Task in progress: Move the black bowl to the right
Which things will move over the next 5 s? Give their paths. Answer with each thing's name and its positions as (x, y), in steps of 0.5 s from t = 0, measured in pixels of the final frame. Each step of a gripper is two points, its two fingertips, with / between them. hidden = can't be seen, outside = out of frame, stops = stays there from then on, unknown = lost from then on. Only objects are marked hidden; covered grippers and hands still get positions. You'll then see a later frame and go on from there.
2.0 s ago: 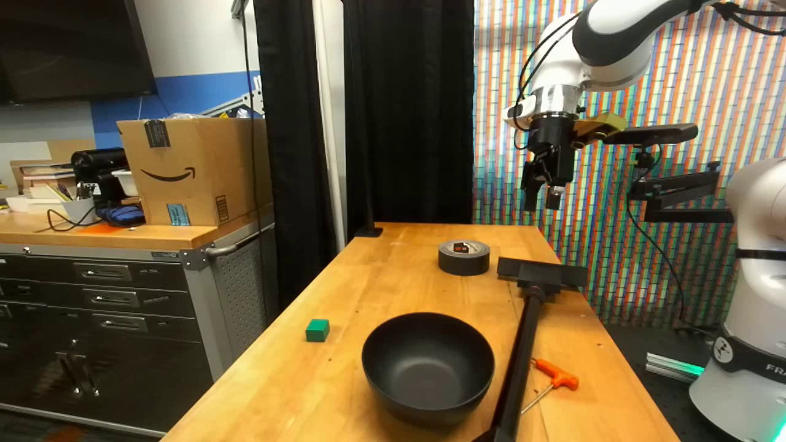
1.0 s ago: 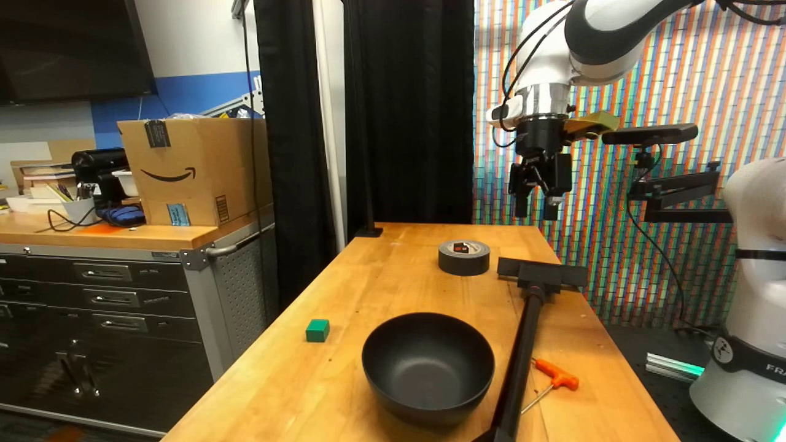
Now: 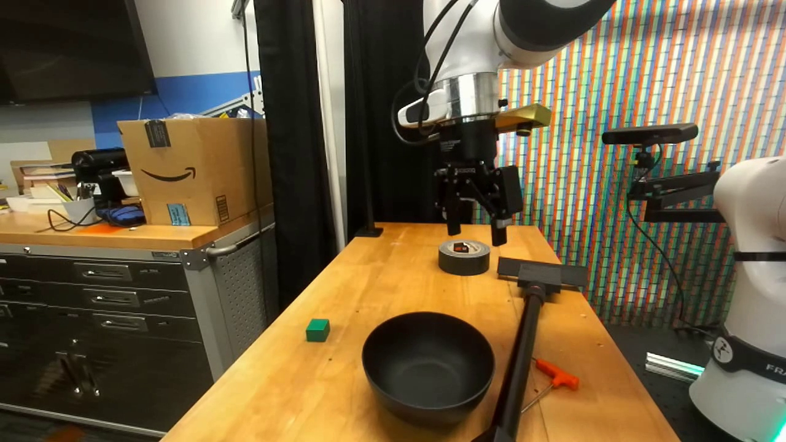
black bowl: (429, 368) (429, 368) (429, 368) (429, 368) (429, 368) (429, 364) (429, 362) (428, 364) (428, 366) (433, 356) (441, 337)
gripper: (457, 234)/(499, 244) (426, 238)/(465, 249) (411, 252)/(449, 267) (412, 259)/(450, 274) (427, 285)/(462, 301) (435, 315)/(472, 334) (436, 322)/(474, 342) (431, 317)/(468, 336) (424, 314)/(447, 327) (428, 315)/(432, 317) (429, 312)/(431, 313)

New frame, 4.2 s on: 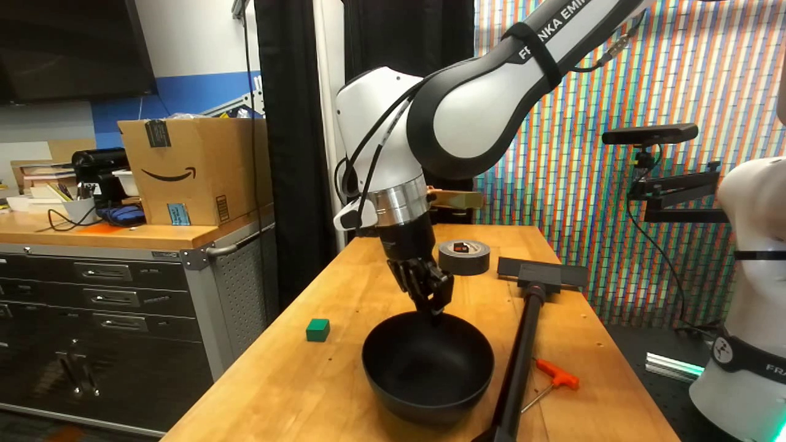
black bowl: (429, 367) (437, 348) (445, 329) (451, 310) (442, 286) (442, 275) (440, 271) stops
gripper: (425, 315)/(439, 323) (429, 315)/(431, 316) (430, 305)/(431, 305) (428, 275)/(429, 276) (425, 254)/(426, 255) (430, 248)/(431, 249) stops

